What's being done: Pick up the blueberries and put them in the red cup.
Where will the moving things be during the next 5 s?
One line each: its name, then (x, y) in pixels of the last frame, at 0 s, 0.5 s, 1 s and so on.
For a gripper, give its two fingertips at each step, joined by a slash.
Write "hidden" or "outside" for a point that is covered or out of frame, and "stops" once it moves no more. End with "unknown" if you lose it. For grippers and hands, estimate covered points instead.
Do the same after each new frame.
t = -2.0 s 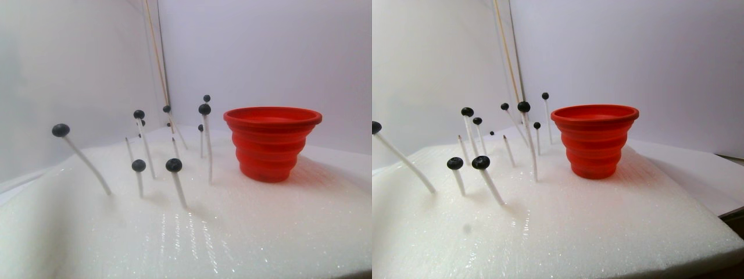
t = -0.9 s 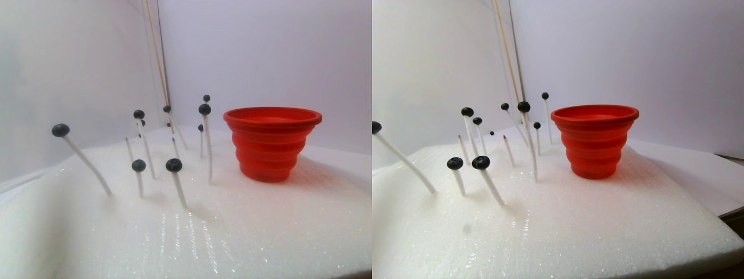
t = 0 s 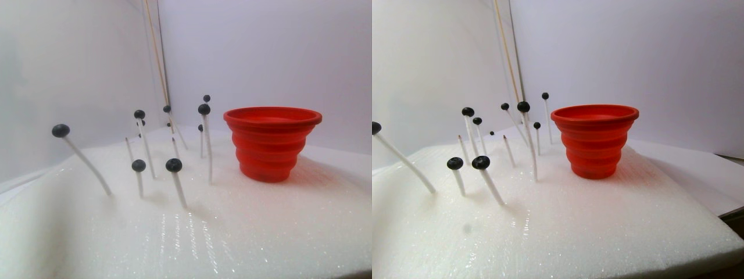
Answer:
black gripper with red fingertips: outside outside outside outside outside outside outside (169, 10)/(201, 8) (174, 28)/(207, 25) (181, 44)/(212, 40) (183, 61)/(215, 57)

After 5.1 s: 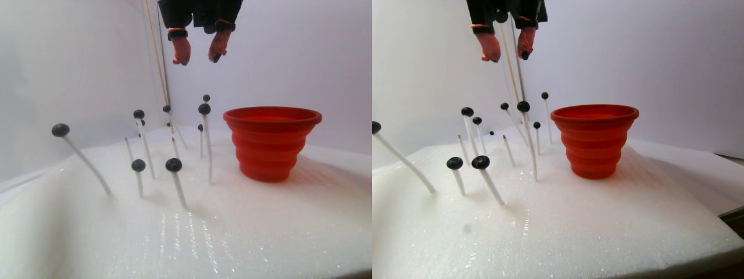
black gripper with red fingertips: (184, 64)/(215, 60) (185, 74)/(216, 71) (188, 84)/(219, 81) (187, 97)/(219, 94) (186, 109)/(219, 106) (187, 115)/(219, 113) (191, 116)/(220, 114) (188, 114)/(216, 112) (190, 114)/(215, 112) (194, 113)/(214, 112) (202, 107)/(221, 105)

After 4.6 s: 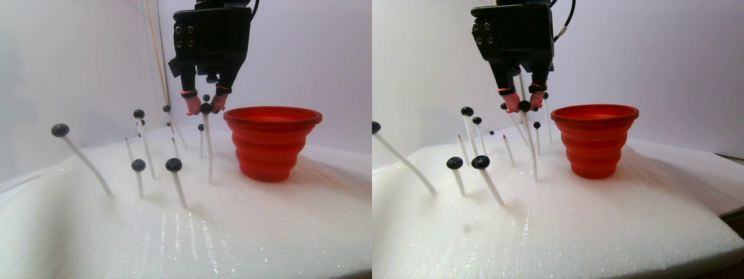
blueberry: (206, 108) (214, 100) (223, 91) (231, 83) (245, 72) (258, 70) hidden hidden hidden hidden hidden
black gripper with red fingertips: (195, 113)/(214, 112) (204, 105)/(223, 103) (212, 97)/(232, 95) (221, 90)/(241, 87) (234, 80)/(254, 76) (247, 78)/(268, 73) (249, 80)/(272, 75) (239, 81)/(262, 76) (226, 81)/(248, 76) (217, 85)/(238, 81) (208, 90)/(227, 87)

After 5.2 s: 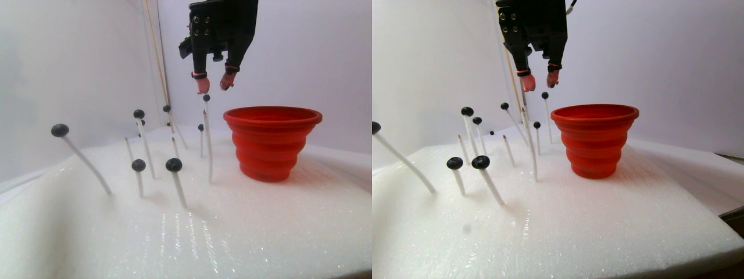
black gripper with red fingertips: (205, 92)/(223, 90) (200, 98)/(218, 95) (196, 104)/(214, 101) (193, 110)/(211, 108) (192, 115)/(209, 113) (192, 119)/(209, 116) (192, 123)/(210, 119) (191, 127)/(210, 123) stops

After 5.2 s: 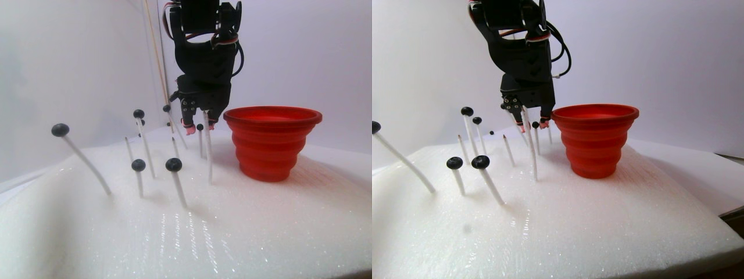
blueberry: (201, 128) (201, 128) (201, 128) (201, 123) (204, 112) (211, 103) (218, 94) (226, 88) (238, 87) (249, 86) hidden
black gripper with red fingertips: (192, 133)/(209, 129) (195, 131)/(207, 129) (195, 131)/(207, 129) (195, 127)/(207, 124) (198, 116)/(210, 113) (205, 108)/(217, 104) (211, 99)/(225, 96) (219, 94)/(233, 90) (230, 94)/(245, 90) (241, 94)/(256, 90) (240, 96)/(260, 90)

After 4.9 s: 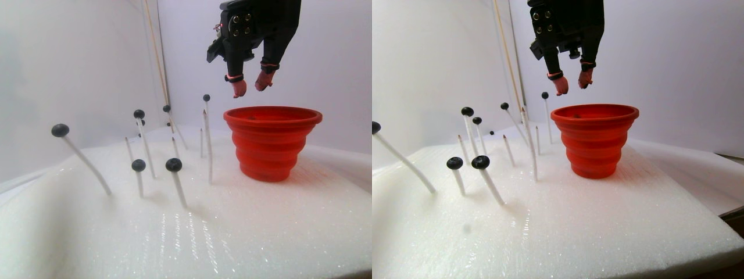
black gripper with red fingertips: (241, 95)/(260, 90) (238, 96)/(259, 90) (222, 90)/(243, 85) (218, 85)/(237, 80) (214, 83)/(232, 79) (208, 87)/(226, 84) (205, 90)/(222, 87) (202, 93)/(219, 89) (199, 95)/(216, 92) (199, 99)/(216, 95) (200, 102)/(216, 99)

